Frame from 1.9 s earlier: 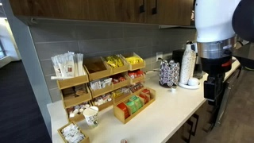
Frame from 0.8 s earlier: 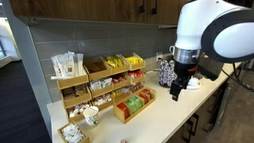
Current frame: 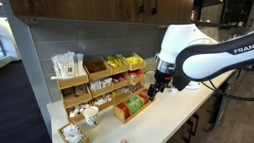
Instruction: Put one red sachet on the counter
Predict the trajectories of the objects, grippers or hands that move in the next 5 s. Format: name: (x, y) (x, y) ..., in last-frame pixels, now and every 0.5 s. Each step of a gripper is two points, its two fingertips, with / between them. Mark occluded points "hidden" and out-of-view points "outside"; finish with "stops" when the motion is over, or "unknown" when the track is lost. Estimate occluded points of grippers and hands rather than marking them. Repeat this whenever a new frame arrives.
gripper: (161, 92)/(151, 100) (162, 92)/(152, 98) (155, 94)/(148, 97) (151, 94)/(144, 96) (148, 95)/(144, 96) (148, 96)/(144, 96) (147, 96)/(143, 97) (147, 96)/(143, 97) (146, 96)/(143, 97) stops

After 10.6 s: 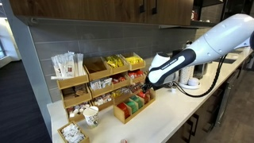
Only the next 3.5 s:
red sachet: (142, 95) (149, 98) (155, 101) (161, 105) (163, 111) (163, 116) stops
gripper: (144, 93)/(144, 93) (148, 91)/(148, 91) (155, 93)/(155, 93) (161, 100)/(161, 100) (162, 106)/(162, 106) (163, 109)/(163, 109) (162, 102)/(161, 108) (165, 92)/(163, 100)

